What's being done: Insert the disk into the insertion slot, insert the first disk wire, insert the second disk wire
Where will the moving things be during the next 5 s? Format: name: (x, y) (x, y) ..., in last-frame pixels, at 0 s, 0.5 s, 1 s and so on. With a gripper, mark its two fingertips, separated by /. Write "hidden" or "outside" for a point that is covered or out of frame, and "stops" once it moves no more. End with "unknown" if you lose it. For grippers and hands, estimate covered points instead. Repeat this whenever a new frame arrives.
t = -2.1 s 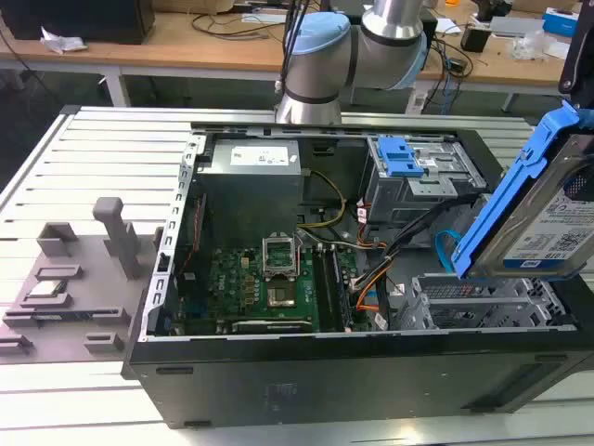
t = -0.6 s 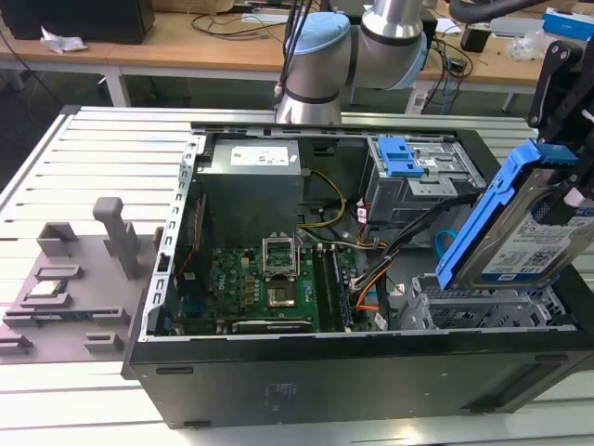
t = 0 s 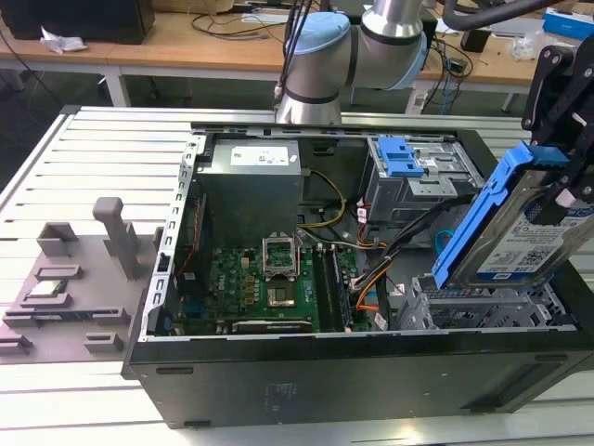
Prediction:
hard disk in blue caddy: (533, 223) (527, 227) (521, 232) (515, 238) (511, 242) (506, 246) (502, 250) (497, 255) (473, 283) (450, 311) (450, 311)
black two-finger gripper: (545, 221)/(540, 210) (538, 224)/(533, 213) (531, 229)/(526, 218) (524, 234)/(520, 223) (520, 240)/(515, 229) (515, 246)/(510, 234) (510, 251)/(506, 240) (505, 257)/(501, 245) (504, 260)/(494, 237) (502, 259)/(489, 231) (497, 250)/(493, 241)

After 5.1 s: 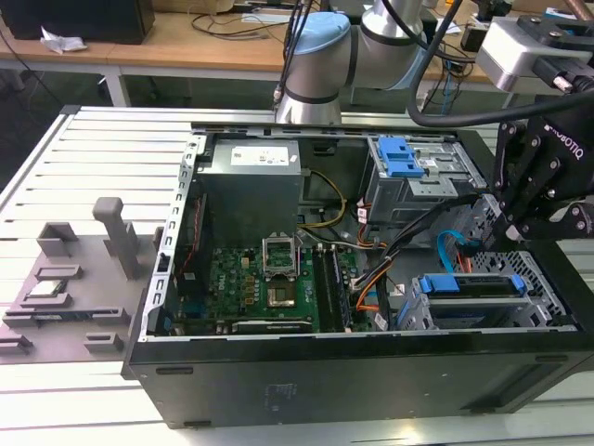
black two-finger gripper: (497, 248)/(494, 242) (497, 248)/(494, 242) (499, 246)/(496, 241) (502, 242)/(499, 238) (500, 237)/(497, 233) (496, 234)/(494, 230) (491, 235)/(488, 230) (489, 242)/(486, 236) (488, 246)/(484, 240) stops

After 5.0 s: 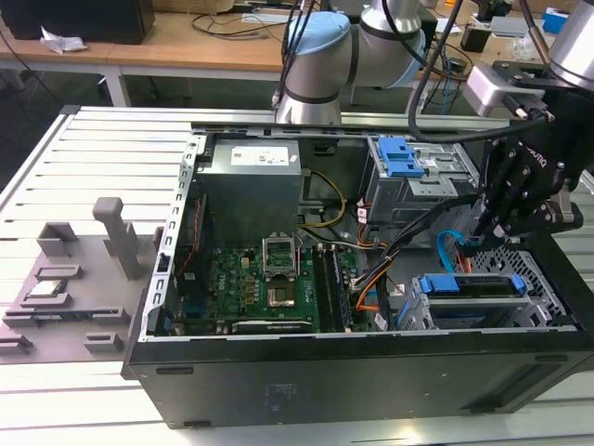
multicoloured power cable with black plug: (470, 255) (470, 255) (470, 255) (471, 257) (475, 259) (481, 263) stops
black two-finger gripper: (486, 247)/(482, 240) (486, 248)/(483, 243) (485, 249)/(483, 246) (487, 255)/(485, 251) (491, 263)/(489, 260) (497, 273)/(495, 269) (497, 276)/(495, 272) (496, 278)/(494, 274) (496, 280)/(494, 276) (496, 282)/(494, 278) (499, 277)/(497, 273)

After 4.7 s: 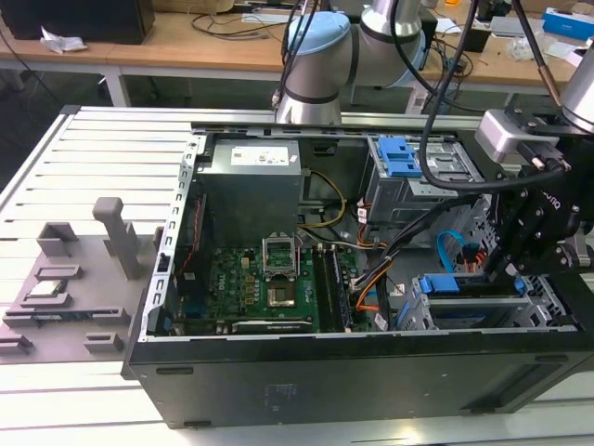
black two-finger gripper: (496, 282)/(494, 279) (501, 274)/(499, 269) (506, 265)/(504, 260) (511, 256)/(508, 251) (516, 247)/(513, 242) (516, 247)/(513, 242) (516, 248)/(510, 237) (515, 249)/(505, 230) (504, 251)/(494, 232) (492, 253)/(483, 234) (481, 256)/(472, 236)

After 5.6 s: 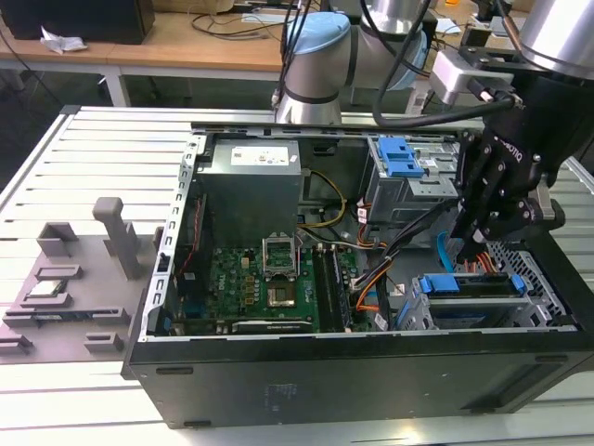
black two-finger gripper: (467, 258)/(459, 239) (466, 260)/(459, 241) (466, 260)/(459, 244) (465, 258)/(461, 247) (465, 256)/(462, 251) (467, 264)/(464, 259) (466, 271)/(463, 265) (467, 275)/(464, 269) (471, 277)/(469, 272) stops

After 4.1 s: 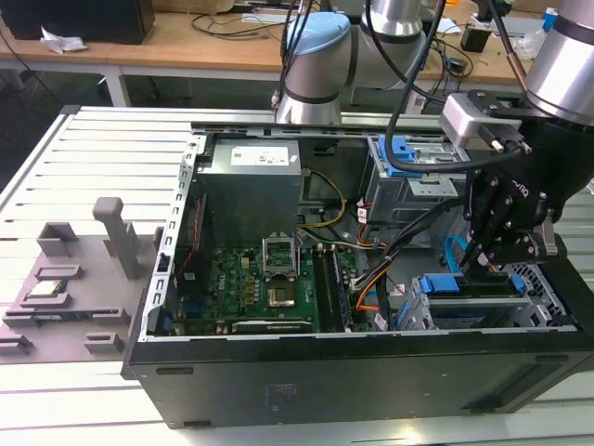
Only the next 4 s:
black two-finger gripper: (472, 278)/(470, 272) (472, 279)/(470, 273) (473, 280)/(469, 274) (473, 283)/(468, 271) (474, 285)/(467, 268) (479, 279)/(471, 259) (482, 261)/(478, 252) (486, 250)/(484, 245) (491, 243)/(488, 239)

